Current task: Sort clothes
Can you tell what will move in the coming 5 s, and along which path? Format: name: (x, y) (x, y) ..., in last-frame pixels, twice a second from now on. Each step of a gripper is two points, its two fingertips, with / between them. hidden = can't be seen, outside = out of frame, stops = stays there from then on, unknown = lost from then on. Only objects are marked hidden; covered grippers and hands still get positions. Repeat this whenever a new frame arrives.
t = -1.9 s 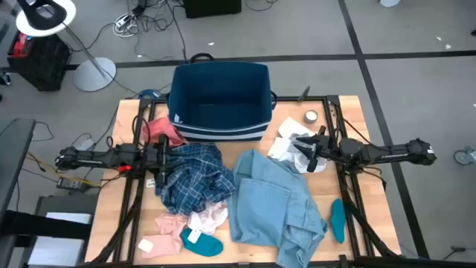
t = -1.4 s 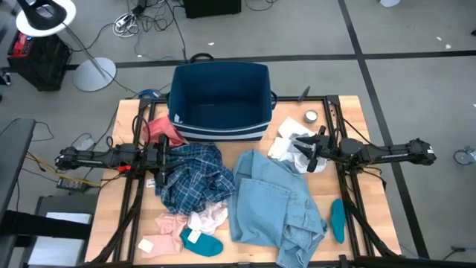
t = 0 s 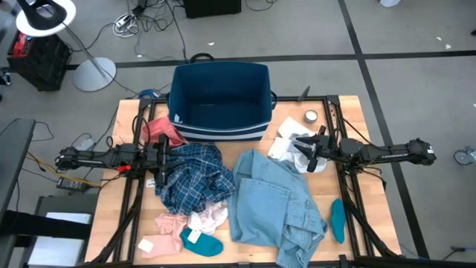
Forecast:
robot's right gripper: (294, 145)/(296, 139) (294, 145)/(296, 139) (294, 145)/(296, 139) (294, 145)/(296, 139) (294, 145)/(296, 139) (294, 145)/(296, 139) (294, 145)/(296, 139) (294, 145)/(296, 139) (294, 145)/(296, 139) (300, 131)/(304, 127) (298, 134)/(301, 129)

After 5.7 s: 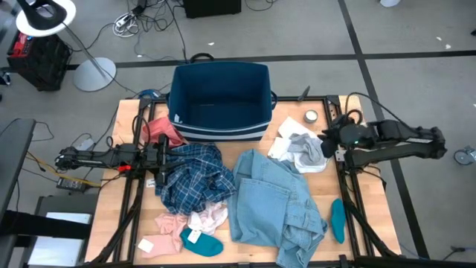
gray sock: (306, 149) (306, 149) (305, 148) (305, 141) (305, 117) (281, 93) (259, 94) (237, 102) (228, 114) (228, 118) (228, 118)
robot's right gripper: (318, 137)/(322, 133) (317, 148)/(325, 142) (312, 153)/(319, 147) (313, 144)/(313, 143) (318, 112)/(318, 112) (295, 84)/(295, 84) (249, 83)/(249, 83) (232, 94)/(232, 94) (230, 112)/(230, 112) (229, 119)/(231, 118) (225, 107)/(230, 101)

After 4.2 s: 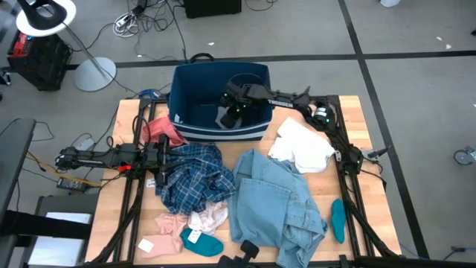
light blue jeans: (274, 206) (274, 206) (274, 206) (274, 206) (274, 206) (274, 206) (274, 206) (274, 206) (271, 213) (277, 200) (283, 188)
robot's right gripper: (231, 117)/(231, 117) (227, 116)/(230, 113) (227, 102)/(232, 95) (236, 105)/(239, 95) (251, 120)/(253, 110) (274, 144)/(276, 135) (285, 163)/(287, 155) (273, 168)/(276, 156) (262, 179)/(264, 168) (265, 168)/(266, 167) (276, 149)/(277, 148)

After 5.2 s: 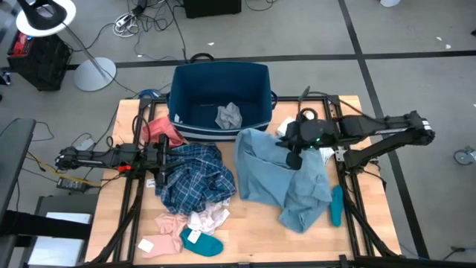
light blue jeans: (282, 176) (270, 154) (259, 131) (247, 98) (233, 79) (224, 91) (228, 111) (233, 130) (236, 140) stops
blue fabric basket: (220, 101) (220, 101) (220, 101) (220, 101) (220, 101) (222, 102) (227, 105) (232, 108) (235, 111) (237, 113) (239, 115)
teal sock: (336, 205) (335, 202) (333, 198) stops
robot's right gripper: (277, 143)/(277, 142) (277, 122)/(278, 120) (276, 88)/(276, 87) (275, 32)/(276, 30) (255, 0)/outside (219, 16)/(220, 15) (224, 64)/(225, 63) (227, 101)/(227, 100) (241, 123)/(241, 122) (243, 124)/(245, 120) (246, 110)/(249, 102)

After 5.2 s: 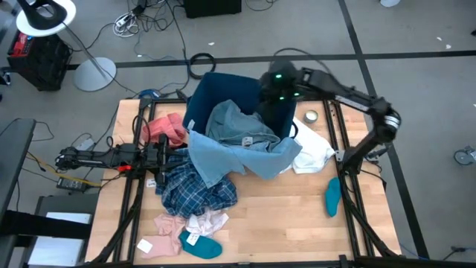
light blue jeans: (238, 144) (238, 144) (238, 144) (238, 144) (234, 141) (227, 133) (225, 131) (226, 132) (227, 132) (222, 131) (218, 129)
blue fabric basket: (239, 115) (239, 115) (239, 115) (239, 115) (236, 113) (225, 105) stops
robot's right gripper: (254, 105)/(257, 97) (288, 116)/(291, 109) (304, 146)/(306, 143) (287, 166)/(287, 166) (271, 158)/(271, 158) (269, 132)/(269, 132) (269, 119)/(269, 119) (276, 122)/(276, 122) (279, 130)/(279, 130) (257, 120)/(257, 120) (225, 92)/(225, 92)

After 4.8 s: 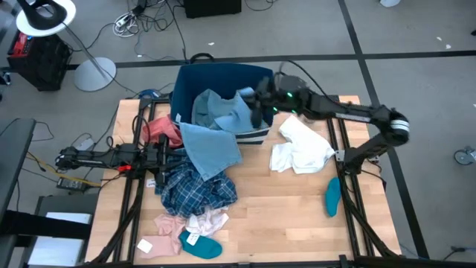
light blue jeans: (217, 130) (218, 129) (218, 129) (219, 130) (219, 130) (219, 130) (219, 130) (218, 129) (219, 125) (222, 119) (225, 114)
robot's right gripper: (237, 100)/(237, 100) (221, 101)/(221, 101) (229, 118)/(229, 118) (231, 110)/(233, 107) (250, 112)/(252, 107) (255, 150)/(256, 143) (244, 165)/(246, 159) (228, 161)/(229, 156) (215, 138)/(215, 138) (222, 94)/(222, 94) (224, 115)/(224, 115)

